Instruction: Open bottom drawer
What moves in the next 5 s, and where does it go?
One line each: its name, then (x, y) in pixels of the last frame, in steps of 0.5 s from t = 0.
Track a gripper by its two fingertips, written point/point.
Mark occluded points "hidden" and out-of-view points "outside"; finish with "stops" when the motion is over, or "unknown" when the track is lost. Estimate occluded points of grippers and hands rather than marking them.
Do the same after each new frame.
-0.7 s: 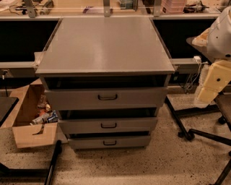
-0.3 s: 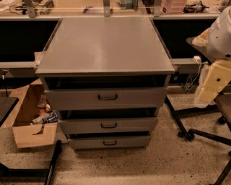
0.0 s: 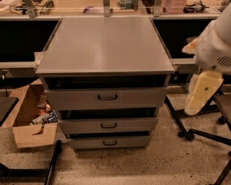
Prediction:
robot gripper with yellow fingers: (183, 51)/(189, 113) (153, 82)/(161, 138) (139, 100)/(147, 152) (134, 111)/(141, 160) (132, 121)/(140, 166) (127, 127)/(134, 166) (124, 132)/(130, 167) (121, 137)/(126, 168) (121, 138)/(125, 168) (121, 137)/(125, 166) (122, 136)/(124, 164)

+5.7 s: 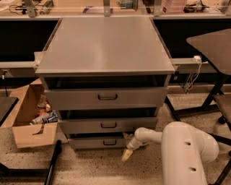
gray drawer with black handle: (109, 142) (109, 142) (109, 143) (109, 146) (109, 147) (109, 147) (110, 149) (110, 152) stops
robot gripper with yellow fingers: (123, 133)/(123, 160) (124, 134)/(122, 157) (123, 136)/(121, 148) (123, 134)/(122, 157) (124, 136)/(124, 163) (123, 140)/(124, 166) (123, 147)/(123, 164) (123, 153)/(123, 163) (123, 155)/(123, 164) (123, 155)/(123, 165) (122, 152)/(123, 167)

